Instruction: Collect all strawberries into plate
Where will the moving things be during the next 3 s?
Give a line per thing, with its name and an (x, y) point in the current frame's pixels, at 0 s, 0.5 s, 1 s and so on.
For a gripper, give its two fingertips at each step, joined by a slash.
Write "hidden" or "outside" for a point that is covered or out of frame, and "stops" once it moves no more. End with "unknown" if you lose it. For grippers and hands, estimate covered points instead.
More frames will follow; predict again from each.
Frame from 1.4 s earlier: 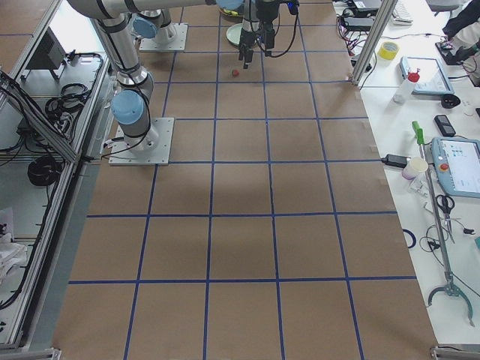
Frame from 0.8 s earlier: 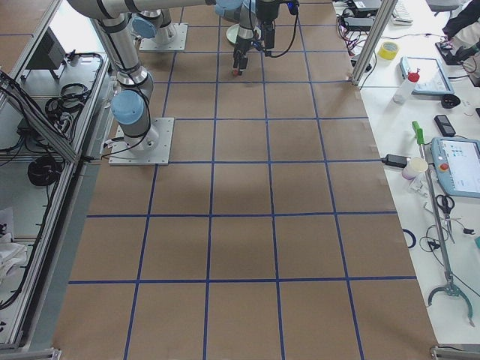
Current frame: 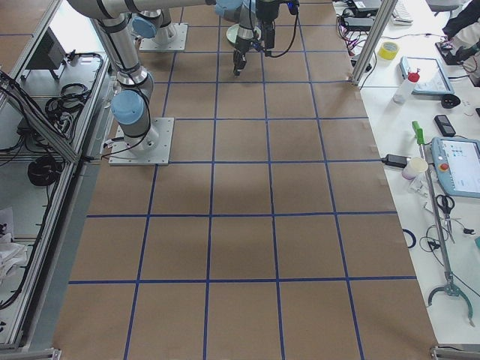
red strawberry: (236, 72) (244, 62) (245, 48) (247, 34) (247, 35) stops
robot's left gripper: (235, 74)/(237, 76) (248, 55)/(250, 58) (250, 28)/(251, 31) (244, 25)/(246, 31) (255, 9)/(258, 18) outside/(260, 3) outside

